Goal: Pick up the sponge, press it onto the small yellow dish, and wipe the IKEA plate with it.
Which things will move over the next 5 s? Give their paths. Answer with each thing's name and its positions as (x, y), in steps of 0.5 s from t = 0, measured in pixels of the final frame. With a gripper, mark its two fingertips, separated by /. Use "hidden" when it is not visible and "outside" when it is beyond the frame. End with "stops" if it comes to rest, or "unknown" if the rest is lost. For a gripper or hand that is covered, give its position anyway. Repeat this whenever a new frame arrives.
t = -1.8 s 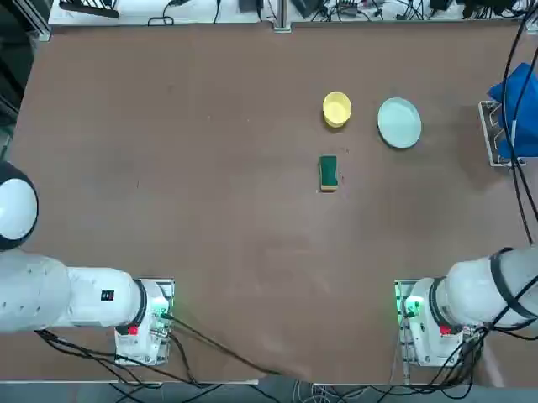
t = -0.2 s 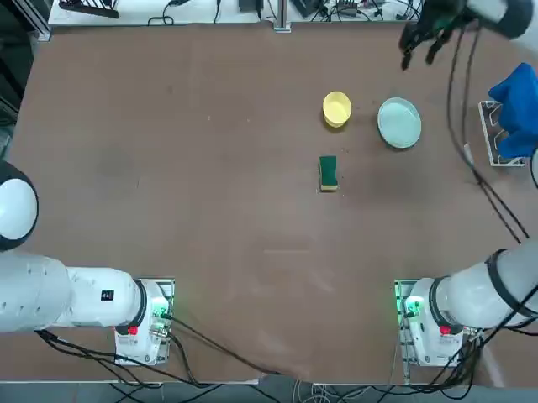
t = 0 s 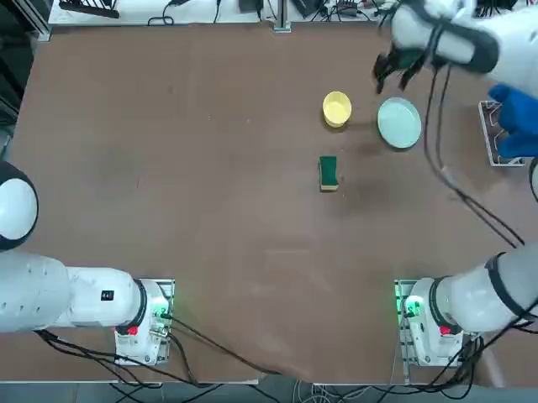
green and yellow sponge: (329, 173) (329, 173) (329, 173) (329, 173) (329, 173) (329, 173) (329, 170) (334, 151) (347, 121) (351, 105) (344, 105)
right gripper: (378, 92)/(401, 89) (344, 143)/(367, 141) (330, 154)/(351, 154) (317, 171)/(340, 171) (320, 172)/(338, 172) (322, 173)/(336, 173) (325, 170)/(334, 170) (330, 152)/(338, 152) (344, 120)/(351, 120) (348, 105)/(355, 104) (340, 106)/(347, 105)

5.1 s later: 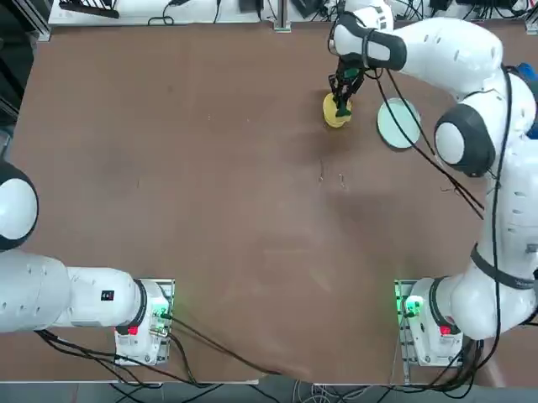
green and yellow sponge: (342, 105) (340, 107) (339, 109) (338, 110) (337, 109) (340, 97) (361, 78) (382, 94) (391, 112) (391, 124) (400, 127)
right gripper: (339, 106)/(346, 105) (336, 108)/(343, 107) (335, 110)/(342, 109) (334, 111)/(341, 110) (334, 110)/(340, 109) (337, 97)/(344, 97) (357, 77)/(365, 76) (377, 93)/(384, 93) (387, 112)/(394, 111) (387, 123)/(394, 123) (396, 126)/(403, 125)

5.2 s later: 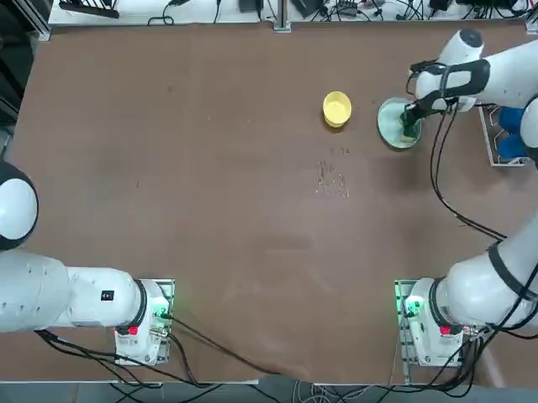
green and yellow sponge: (409, 128) (407, 120) (397, 114) (388, 118) (387, 128) (393, 133) (401, 129) (409, 124) (409, 119) (400, 114) (393, 115)
right gripper: (405, 126)/(412, 126) (403, 119)/(410, 119) (393, 115)/(400, 112) (384, 118)/(390, 116) (383, 127)/(390, 125) (389, 132)/(395, 130) (397, 127)/(404, 126) (405, 122)/(412, 123) (405, 118)/(412, 118) (396, 114)/(403, 113) (389, 116)/(396, 113)

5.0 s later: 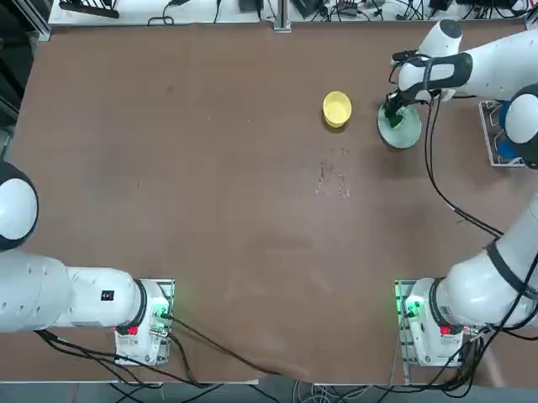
green and yellow sponge: (393, 115) (397, 122) (400, 128) (403, 135) (398, 128) (394, 120) (386, 126) (367, 142) (342, 158) (332, 167) (321, 176)
right gripper: (389, 116)/(396, 113) (393, 122)/(400, 120) (397, 128)/(404, 127) (401, 133)/(408, 134) (394, 126)/(401, 125) (390, 119)/(396, 118) (382, 125)/(389, 124) (363, 140)/(370, 140) (338, 156)/(346, 156) (327, 165)/(336, 165) (316, 175)/(325, 175)

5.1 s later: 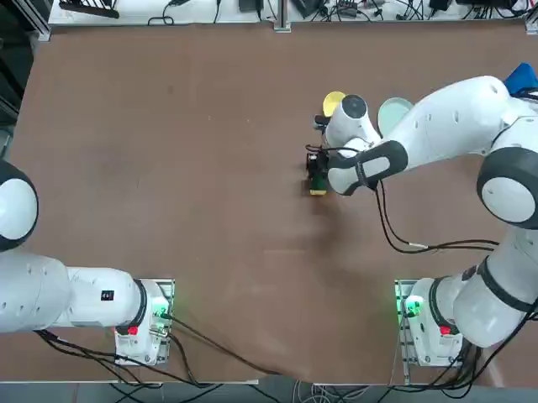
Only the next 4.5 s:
right gripper: (313, 177)/(323, 177) (309, 146)/(331, 146) (321, 104)/(344, 105) (355, 52)/(379, 56) (390, 26)/(414, 30) outside (455, 12)/(482, 11) stops

